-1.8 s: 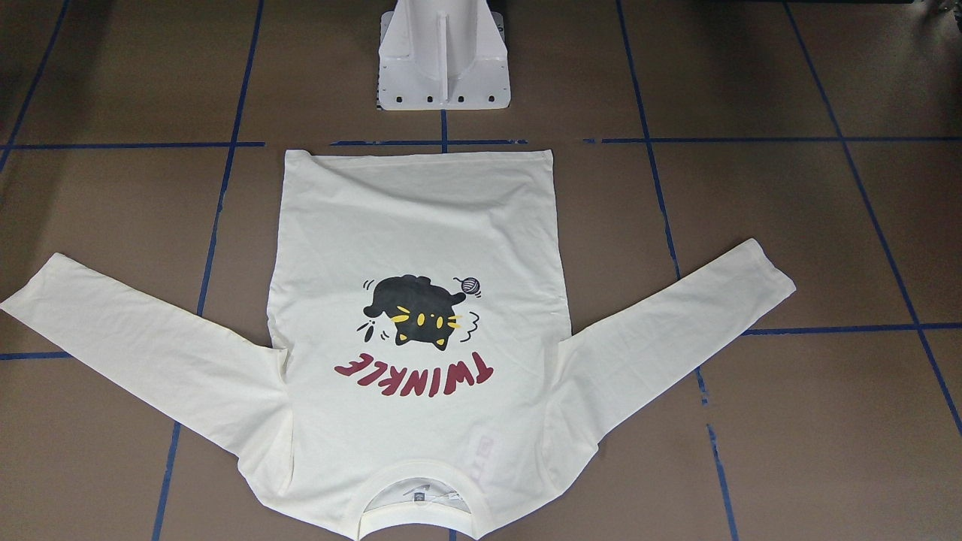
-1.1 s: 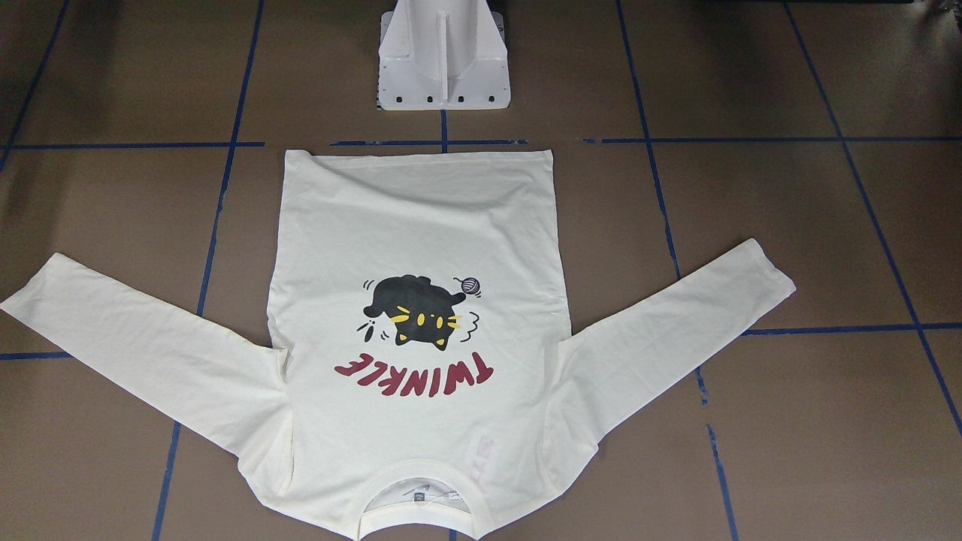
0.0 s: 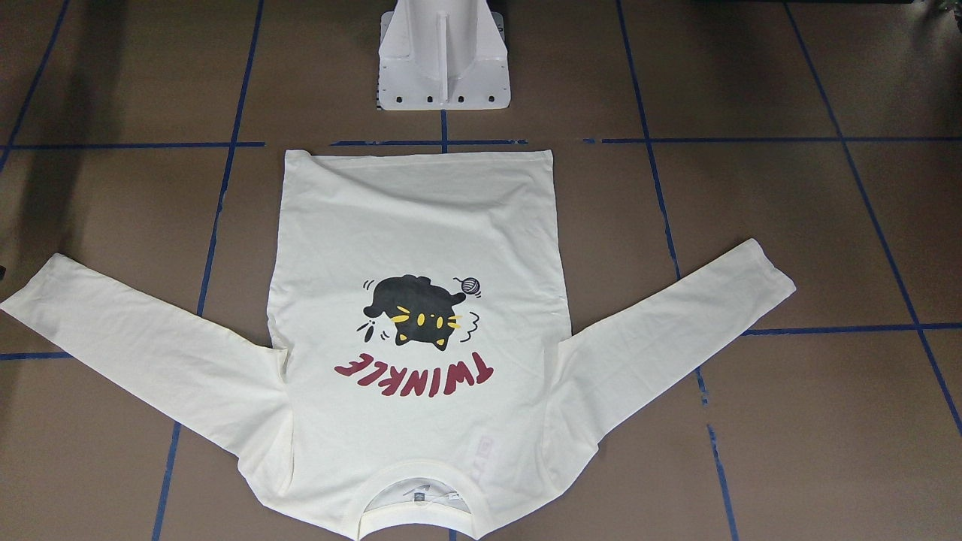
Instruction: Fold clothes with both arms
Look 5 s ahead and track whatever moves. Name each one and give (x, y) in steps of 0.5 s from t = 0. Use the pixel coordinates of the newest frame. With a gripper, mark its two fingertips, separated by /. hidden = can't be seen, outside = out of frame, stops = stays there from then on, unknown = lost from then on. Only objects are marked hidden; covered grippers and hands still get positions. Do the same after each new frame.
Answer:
cream long-sleeve shirt with cat print: (413, 347) (413, 347) (413, 347) (413, 347) (413, 347) (414, 347) (415, 347) (426, 348) (439, 348) (444, 348) (449, 347)
robot's right gripper: (1, 278)/outside (48, 278)/outside (52, 278)/outside (60, 280)/(5, 287) (56, 282)/(21, 287) (47, 285)/(39, 286) (47, 287)/(45, 288) (110, 317)/(108, 317) (240, 352)/(238, 353) (389, 289)/(388, 290) (465, 242)/(464, 243)

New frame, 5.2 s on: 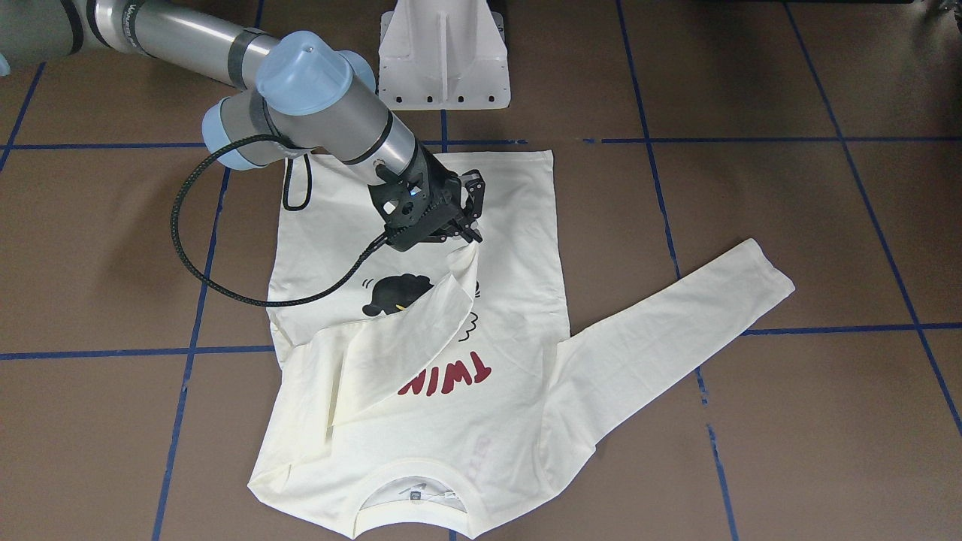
robot's left gripper: outside outside outside outside outside outside outside (889, 272)/(839, 278) (794, 260)/(753, 272) (791, 264)/(753, 278) (790, 267)/(755, 281)
robot's right gripper: (480, 240)/(478, 241) (499, 246)/(498, 248) (512, 242)/(510, 243) (518, 239)/(516, 240) (595, 244)/(580, 254) (626, 223)/(577, 250) (567, 246)/(506, 260) (391, 293)/(328, 299) (250, 327)/(183, 336) (218, 331)/(151, 340) (218, 330)/(151, 339)

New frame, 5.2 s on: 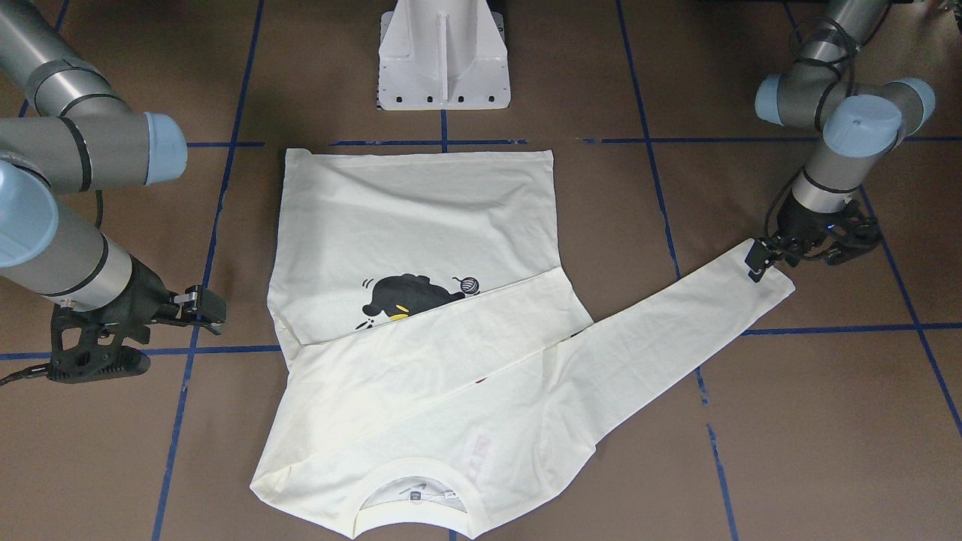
cream long-sleeve shirt with cat print: (451, 347) (451, 347) (451, 347) (450, 348) (448, 349) (438, 349) (428, 349) (419, 346) stops
robot's left gripper: (788, 267)/(754, 281) (783, 269)/(754, 281) (778, 272)/(757, 280) (763, 275)/(762, 275) (735, 277)/(734, 277) (664, 301)/(662, 302) (528, 272)/(526, 272) (362, 259)/(360, 259) (325, 280)/(323, 280) (294, 266)/(270, 266) (322, 267)/(263, 265)
robot's right gripper: (218, 330)/(152, 339) (220, 329)/(153, 338) (220, 329)/(154, 338) (220, 329)/(153, 338) (205, 323)/(139, 330) (135, 299)/(71, 303) (91, 290)/(28, 293) (89, 291)/(26, 294) (89, 294)/(26, 296) (95, 298)/(32, 300) (110, 300)/(48, 303)

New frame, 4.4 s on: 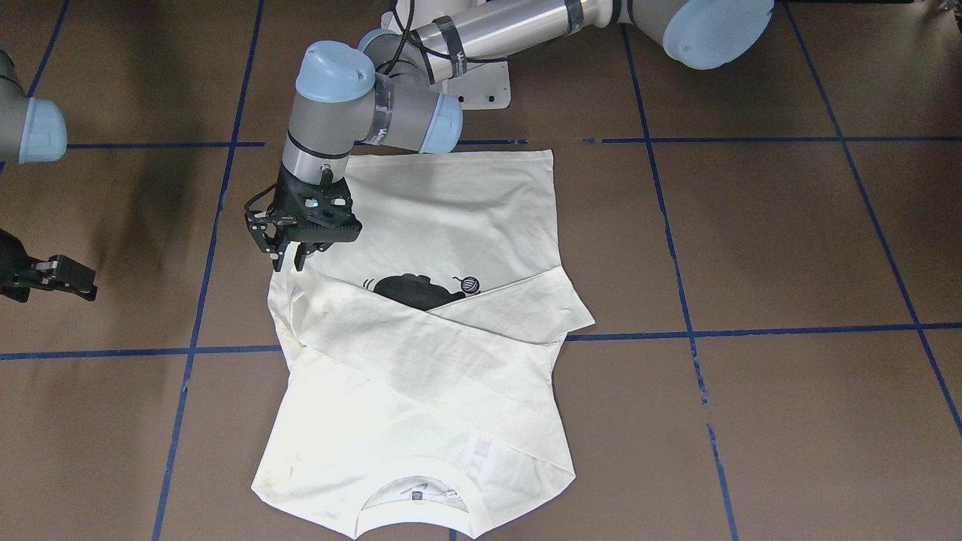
robot's left gripper: (288, 270)/(280, 270) (318, 266)/(260, 264) (366, 278)/(309, 277) (491, 262)/(434, 256) (591, 228)/(532, 218) (601, 221)/(542, 210) (601, 218)/(542, 207) (601, 217)/(542, 205) (601, 217)/(542, 206) (604, 218)/(545, 207) (597, 195)/(546, 194)
robot's right gripper: (93, 296)/(30, 298) (104, 300)/(42, 303) (178, 289)/(122, 290) (270, 236)/(220, 235) (317, 181)/(271, 178) (322, 163)/(278, 158) (320, 163)/(277, 157) (318, 163)/(278, 157) (306, 160)/(299, 159) (305, 157)/(303, 157) (305, 150)/(303, 150)

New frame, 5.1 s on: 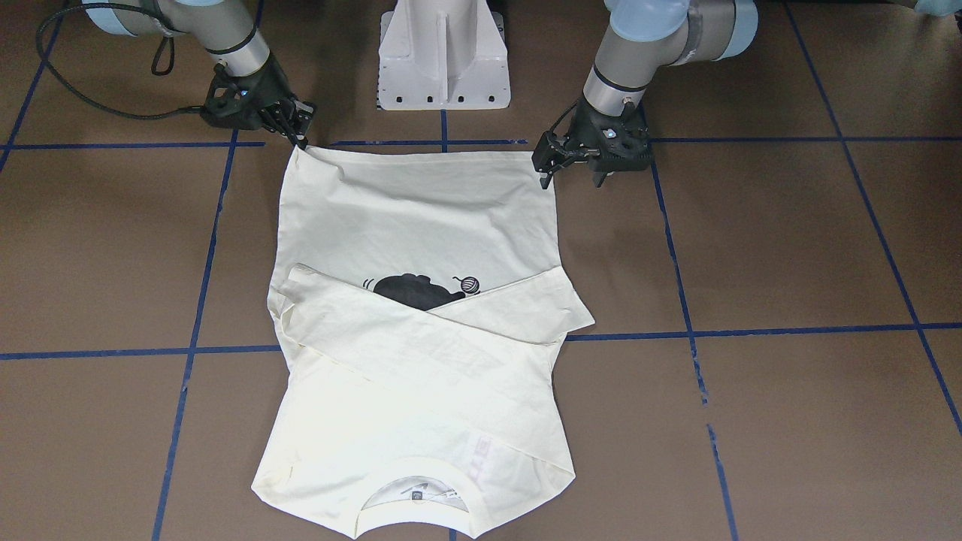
cream long-sleeve shirt with cat print: (418, 343) (418, 342) (418, 342) (418, 341) (418, 341) (418, 341) (418, 341) (418, 341) (418, 341) (425, 319) (440, 273)
robot's left gripper: (592, 186)/(543, 187) (566, 153)/(529, 160) (560, 148)/(530, 155) (562, 151)/(533, 158) (560, 155)/(530, 162) (551, 162)/(526, 168) (552, 161)/(528, 167) (552, 163)/(534, 167) (550, 163)/(540, 166) (545, 152)/(544, 152) (545, 92)/(544, 92)
robot's right gripper: (305, 148)/(303, 148) (308, 147)/(306, 147) (306, 150)/(304, 150) (304, 151)/(302, 151) (304, 150)/(302, 150) (304, 150)/(302, 150) (304, 149)/(303, 149) (304, 150)/(302, 150) (304, 150)/(302, 150) (305, 147)/(303, 147) (303, 115)/(301, 115)

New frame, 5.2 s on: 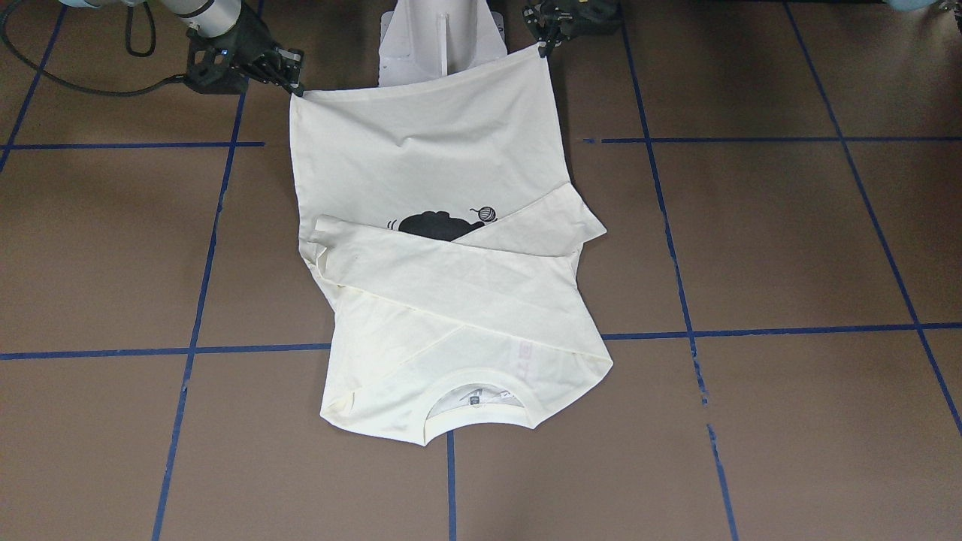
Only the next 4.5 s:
cream long-sleeve shirt with cat print: (446, 251) (453, 275) (459, 299) (461, 310) (463, 319) stops
robot's left gripper: (542, 57)/(541, 57) (555, 57)/(553, 57) (594, 145)/(593, 145) (622, 251)/(621, 251) (638, 332)/(637, 332) (636, 350)/(635, 350) stops
robot's right gripper: (302, 94)/(300, 94) (294, 118)/(292, 118) (295, 229)/(293, 229) (310, 324)/(308, 324) (313, 382)/(310, 382) (321, 392)/(319, 392) (327, 397)/(325, 397) (324, 401)/(322, 401) stops

